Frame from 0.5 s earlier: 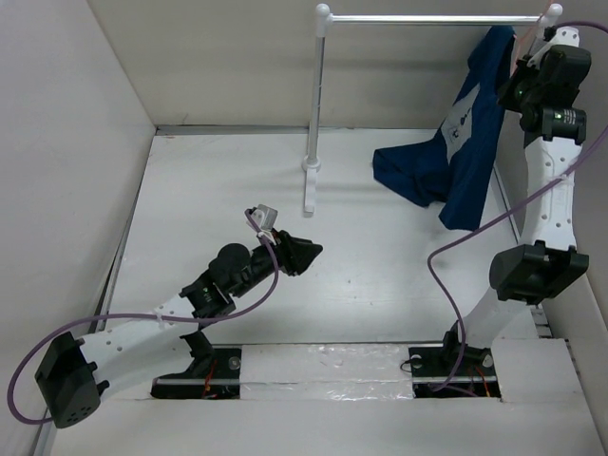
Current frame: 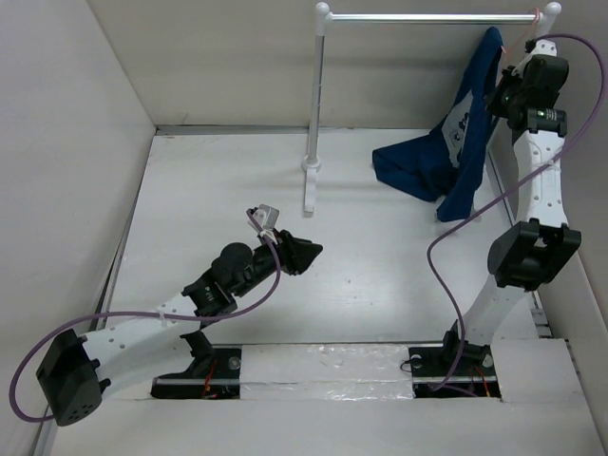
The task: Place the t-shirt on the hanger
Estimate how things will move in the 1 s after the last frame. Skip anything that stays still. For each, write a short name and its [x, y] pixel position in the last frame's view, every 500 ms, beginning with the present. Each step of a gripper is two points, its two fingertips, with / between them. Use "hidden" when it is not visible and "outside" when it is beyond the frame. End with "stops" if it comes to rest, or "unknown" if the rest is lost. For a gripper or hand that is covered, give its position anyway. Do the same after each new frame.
robot's left gripper: [311, 241]/[321, 245] [309, 241]/[322, 246] [304, 219]/[322, 224]
robot's right gripper: [489, 98]/[489, 98] [485, 95]/[511, 105] [481, 99]/[523, 99]

